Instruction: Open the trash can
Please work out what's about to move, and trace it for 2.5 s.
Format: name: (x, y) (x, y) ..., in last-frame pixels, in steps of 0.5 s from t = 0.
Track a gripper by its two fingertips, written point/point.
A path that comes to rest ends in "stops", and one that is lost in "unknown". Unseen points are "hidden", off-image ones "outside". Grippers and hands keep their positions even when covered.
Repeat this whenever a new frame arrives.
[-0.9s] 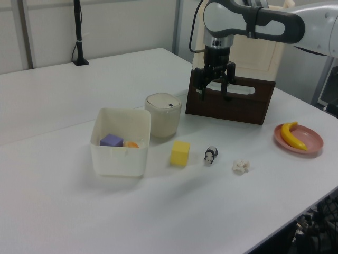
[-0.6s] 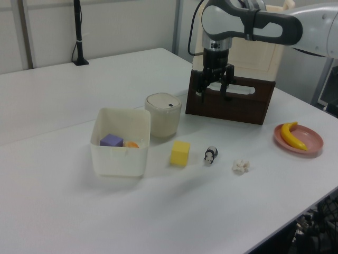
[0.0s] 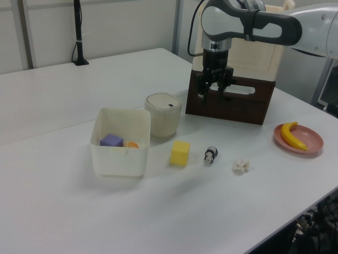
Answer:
gripper: (220, 99)/(204, 104) (207, 102)/(207, 102) (187, 96)/(187, 96) (173, 96)/(173, 96) (169, 105)/(168, 105) (180, 93)/(179, 93)

